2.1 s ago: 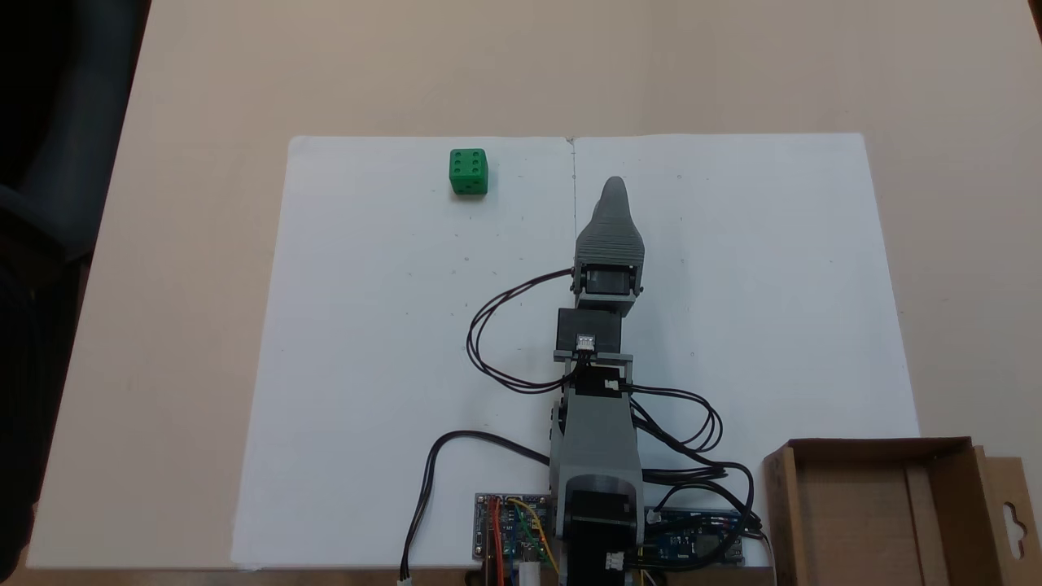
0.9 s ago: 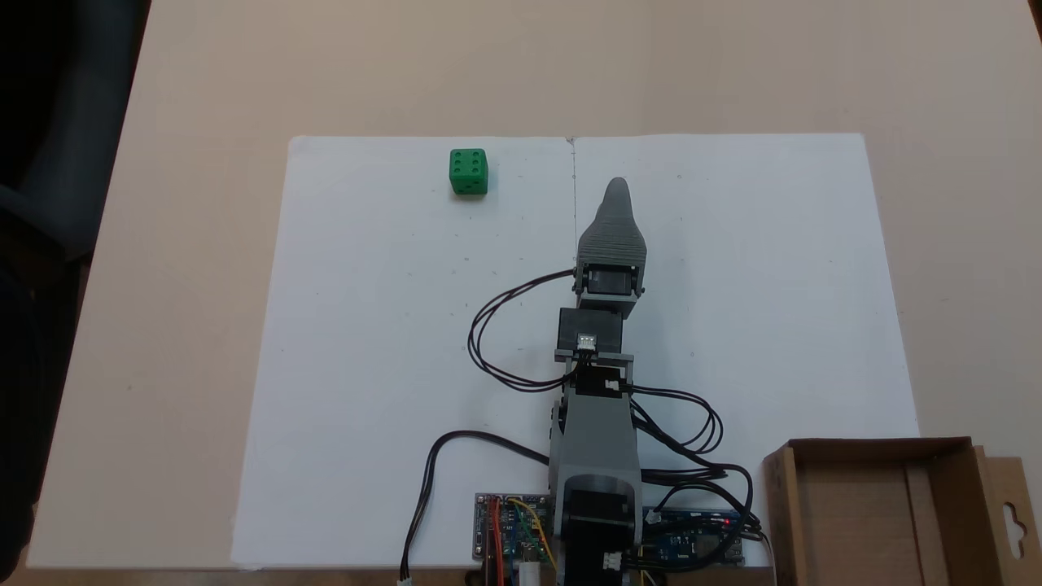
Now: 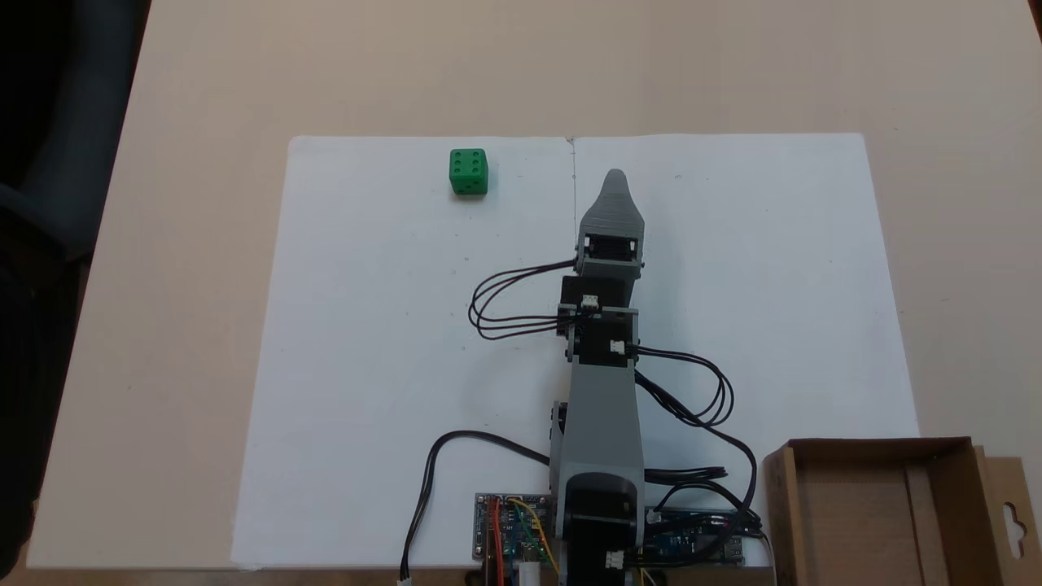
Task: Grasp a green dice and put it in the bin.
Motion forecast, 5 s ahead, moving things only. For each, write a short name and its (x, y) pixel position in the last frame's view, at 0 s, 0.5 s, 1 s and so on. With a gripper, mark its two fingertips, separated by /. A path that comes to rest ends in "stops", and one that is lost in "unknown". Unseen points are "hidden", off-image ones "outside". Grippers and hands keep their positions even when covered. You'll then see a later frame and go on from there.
gripper: (612, 136)/(607, 171) (607, 67)/(603, 126) (526, 61)/(543, 122) (416, 41)/(453, 92) (407, 73)/(444, 115) (416, 83)/(451, 124) (419, 93)/(453, 133) (418, 101)/(454, 138) (409, 105)/(446, 140) (412, 106)/(449, 141) (431, 119)/(452, 139)

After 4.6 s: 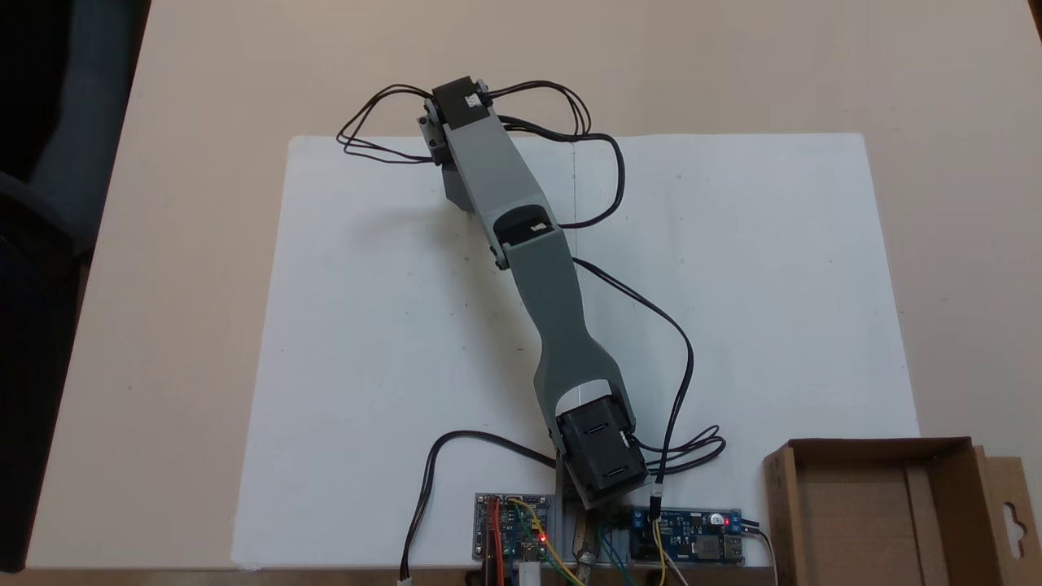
gripper: (414, 105)/(451, 140) (437, 121)/(455, 139) (550, 41)/(563, 66) (867, 80)/(851, 115) outside/(1030, 392) outside/(1007, 547) outside/(969, 545) outside (890, 2)/(843, 74) (634, 52)/(626, 115) (592, 120)/(590, 171)

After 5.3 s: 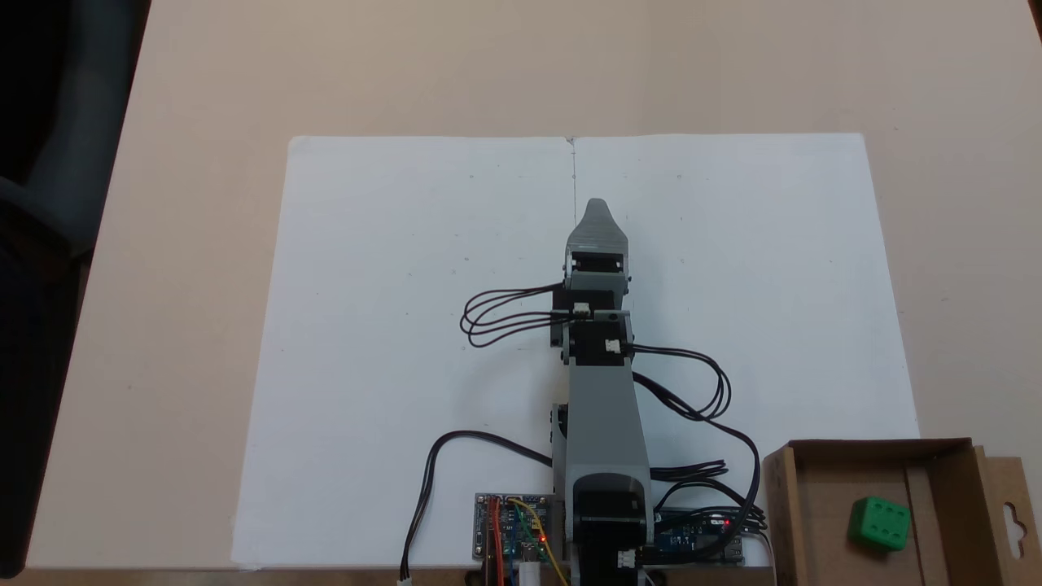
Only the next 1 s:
gripper: (589, 157)/(586, 200) (595, 197)/(587, 229) (613, 188)/(603, 207)

